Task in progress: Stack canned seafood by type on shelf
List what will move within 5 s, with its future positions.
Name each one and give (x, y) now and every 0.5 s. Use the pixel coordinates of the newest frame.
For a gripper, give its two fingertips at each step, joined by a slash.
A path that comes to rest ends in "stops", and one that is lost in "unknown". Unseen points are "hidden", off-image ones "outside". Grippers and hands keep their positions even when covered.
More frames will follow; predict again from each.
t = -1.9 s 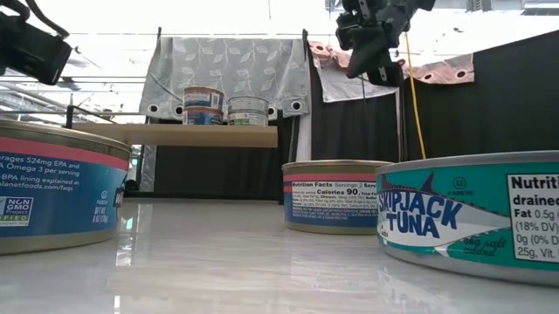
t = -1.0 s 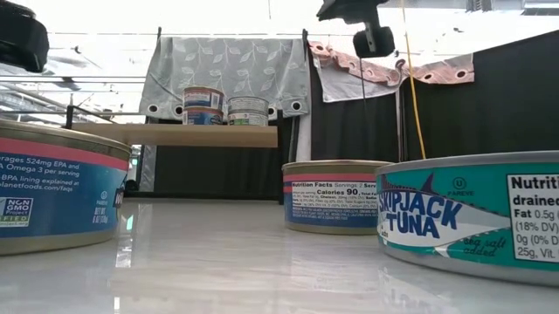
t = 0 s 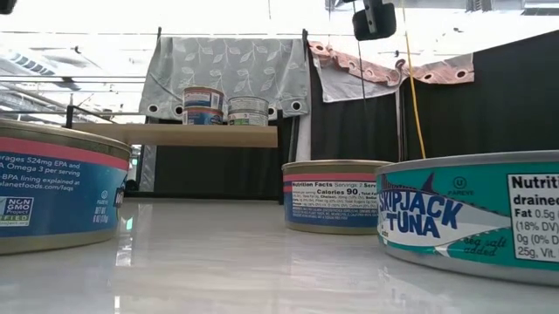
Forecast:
blue tuna can with pink stripe: hidden hidden hidden (70, 82) (185, 14) (208, 37) (207, 74) (200, 76) (204, 79) stops
robot's left gripper: outside outside/(34, 113) outside/(30, 168) (108, 51)/(128, 39) outside (216, 55)/(217, 61) (212, 70)/(210, 77) (209, 72)/(205, 81) (206, 77)/(206, 81) (195, 9)/outside outside
robot's right gripper: outside outside outside outside (304, 10)/(304, 11) (309, 21)/(309, 22) (310, 22)/(310, 23) (311, 28)/(311, 29) (312, 26)/(312, 26) (340, 26)/(340, 27) (370, 98)/(370, 98)

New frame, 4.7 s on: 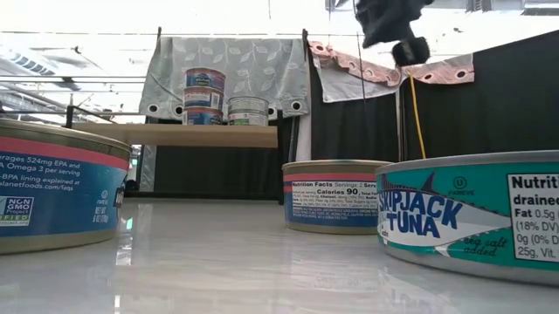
red seafood can: hidden hidden hidden hidden (382, 172) (386, 173) (390, 173) (380, 145) (324, 62) hidden hidden
robot's right gripper: (362, 45)/(362, 45) (379, 150)/(379, 150) (382, 183)/(382, 183) (393, 198)/(393, 198) (441, 182)/(441, 182) (384, 108)/(405, 119) (371, 164)/(415, 171) (389, 171)/(401, 173) (309, 7)/(314, 23) outside outside

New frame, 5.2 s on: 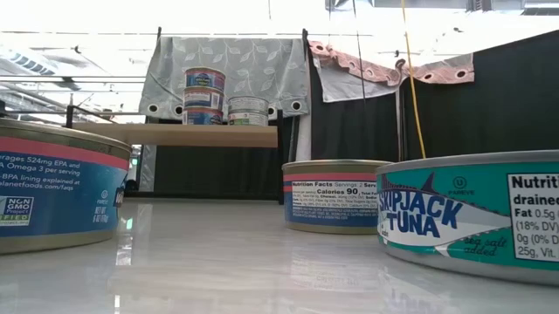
red seafood can: hidden hidden hidden hidden hidden (161, 56) (158, 83) (147, 98) (148, 102) (150, 107) (147, 110)
robot's left gripper: outside outside outside outside outside (154, 51)/(158, 51) (149, 74)/(147, 82) (144, 83)/(141, 93) (150, 95)/(147, 105) (150, 95)/(146, 111) (138, 90)/(142, 103)

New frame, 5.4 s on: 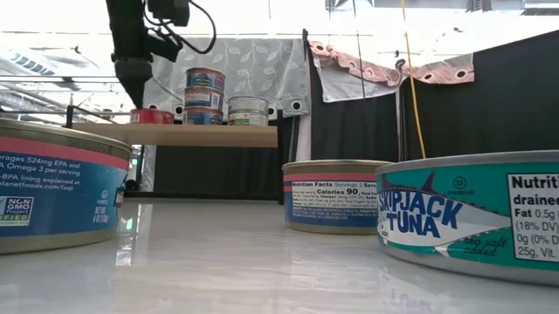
robot's left gripper: (135, 96)/(136, 106) (112, 85)/(121, 84) (126, 108)/(128, 109) (141, 113)/(142, 113) (173, 83)/(174, 82) (186, 107)/(187, 107) (201, 114)/(201, 114) (205, 113)/(206, 113) (236, 107)/(237, 107) (247, 118)/(248, 118) (252, 118)/(253, 118)

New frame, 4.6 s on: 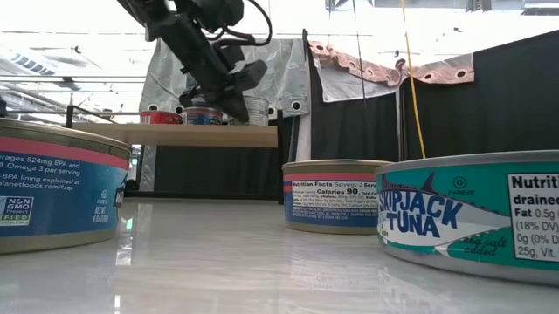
robot's left gripper: (246, 119)/(246, 119) (255, 106)/(256, 106) (220, 3)/(220, 2) outside outside outside outside outside (157, 6)/(157, 6) outside outside
robot's right gripper: outside outside outside/(359, 18) (386, 4)/(392, 50) (424, 144)/(424, 145) (415, 182)/(415, 182) (438, 199)/(438, 199) (474, 188)/(474, 188) (425, 146)/(425, 146) (441, 186)/(441, 186) (432, 168)/(432, 168)

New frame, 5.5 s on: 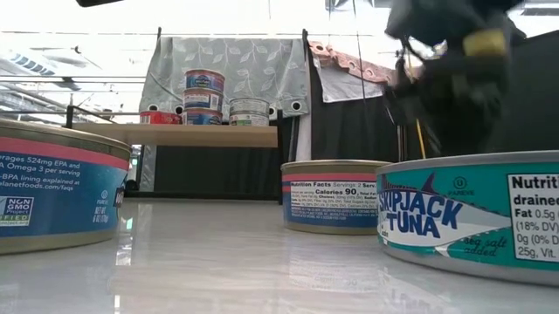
silver can with white and green label: hidden hidden hidden hidden (416, 172) (398, 173) (389, 173) (341, 117) (282, 48) (264, 51) (256, 73)
robot's left gripper: outside outside outside outside (138, 1)/(138, 1) (151, 10)/(152, 9) (147, 5)/(147, 5) (150, 7)/(150, 6) (171, 23)/(171, 22) stops
robot's right gripper: (448, 197)/(448, 197) (438, 170)/(438, 170) (426, 184)/(426, 184) (458, 205)/(458, 205) (449, 125)/(449, 126) (383, 86)/(418, 126) (378, 166)/(403, 175) (341, 84)/(347, 92) (271, 18)/(275, 11) (253, 77)/(253, 69) (256, 90)/(256, 81)

